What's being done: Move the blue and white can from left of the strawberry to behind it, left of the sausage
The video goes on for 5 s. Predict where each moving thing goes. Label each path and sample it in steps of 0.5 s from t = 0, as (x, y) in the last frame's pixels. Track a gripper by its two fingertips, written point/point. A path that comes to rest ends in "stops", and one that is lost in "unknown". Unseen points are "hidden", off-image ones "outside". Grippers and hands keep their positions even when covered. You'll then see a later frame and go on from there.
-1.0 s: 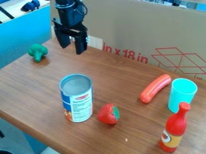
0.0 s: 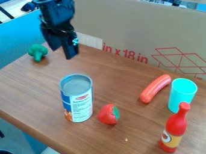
blue and white can: (77, 98) (77, 98) (77, 98) (77, 98) (78, 97) (83, 84) (88, 80) (88, 79) (92, 76) (98, 70) (104, 66)
black robot gripper: (57, 48)/(71, 57) (41, 62)/(56, 73) (58, 70)/(72, 80) (59, 77)/(74, 89) (61, 77)/(76, 89) (69, 63)/(83, 72) (77, 56)/(91, 63) (80, 55)/(95, 62) (83, 53)/(97, 61) (89, 50)/(102, 57) (95, 46)/(108, 53)

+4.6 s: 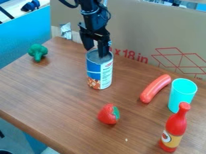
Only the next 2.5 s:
blue and white can: (99, 69) (105, 66) (108, 64) (106, 67) stops
black robot gripper: (90, 49)/(103, 56) (96, 45)/(109, 53) (96, 40)/(109, 47) (82, 35)/(97, 42) (50, 46)/(65, 56) (47, 54)/(62, 65)

